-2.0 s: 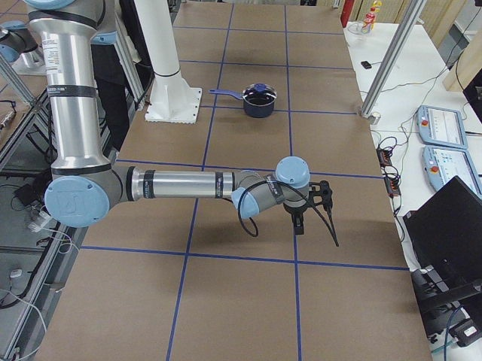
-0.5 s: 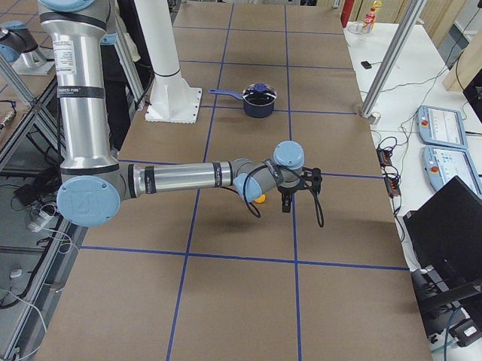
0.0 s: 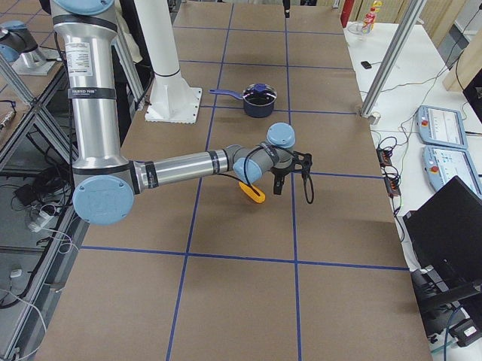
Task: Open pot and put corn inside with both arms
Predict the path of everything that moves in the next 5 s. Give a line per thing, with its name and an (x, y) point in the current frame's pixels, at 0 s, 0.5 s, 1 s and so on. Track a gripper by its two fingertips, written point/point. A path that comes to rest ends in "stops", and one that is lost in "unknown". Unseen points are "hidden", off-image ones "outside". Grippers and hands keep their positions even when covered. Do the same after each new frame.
yellow corn cob: (252, 192) (252, 192) (252, 192) (252, 192) (252, 192) (253, 190) (253, 189) (260, 183) (267, 176) (271, 168) (275, 161)
robot's left gripper: (285, 14)/(286, 17) (281, 31)/(283, 34) (274, 45)/(277, 51) (272, 58)/(274, 65) (269, 66)/(270, 74) (268, 71)/(269, 79) (266, 76)/(267, 84) (262, 81)/(263, 91) stops
robot's right gripper: (282, 172)/(279, 192) (264, 176)/(260, 195) (253, 182)/(249, 200) (253, 182)/(249, 200) (257, 183)/(254, 200) (256, 185)/(254, 197) (256, 187)/(255, 194) (261, 182)/(260, 190) (271, 172)/(269, 180) (274, 170)/(272, 177) (277, 163)/(275, 170)

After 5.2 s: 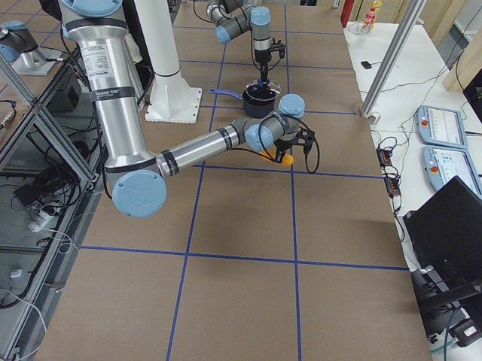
yellow corn cob: (276, 157) (275, 134) (273, 112) (268, 99) (261, 94) (257, 92) (257, 94) (258, 100) stops
glass lid with blue knob: (264, 89) (267, 73) (270, 58) (270, 50) (268, 46) (266, 44) (264, 45) (264, 46) stops
robot's left gripper: (265, 81)/(265, 87) (270, 64)/(268, 70) (273, 50)/(271, 55) (276, 42)/(273, 47) (272, 40)/(269, 44) (267, 38)/(264, 42) (265, 37)/(261, 41) (264, 37)/(261, 41) (264, 39)/(261, 42) stops
robot's right gripper: (280, 155)/(278, 162) (284, 129)/(282, 136) (279, 108)/(277, 113) (270, 95)/(267, 100) (263, 90)/(261, 96) (261, 91)/(258, 96) (260, 94)/(257, 99) (262, 88)/(258, 97) (270, 81)/(265, 94) (275, 77)/(270, 91) (276, 76)/(271, 90)

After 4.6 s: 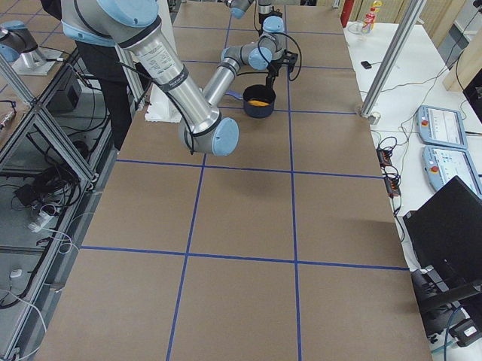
robot's left gripper: (266, 41)/(262, 44) (267, 40)/(262, 45) (271, 37)/(266, 43) (282, 22)/(276, 28) (286, 10)/(280, 14) (286, 4)/(280, 8) outside/(280, 1) outside stops
robot's right gripper: (276, 77)/(271, 91) (277, 76)/(272, 90) (288, 85)/(284, 100) (305, 113)/(305, 130) (311, 143)/(313, 163) (305, 165)/(308, 186) (303, 185)/(306, 209) (302, 196)/(303, 220) (302, 201)/(302, 226) (302, 202)/(301, 226) (291, 203)/(289, 228)

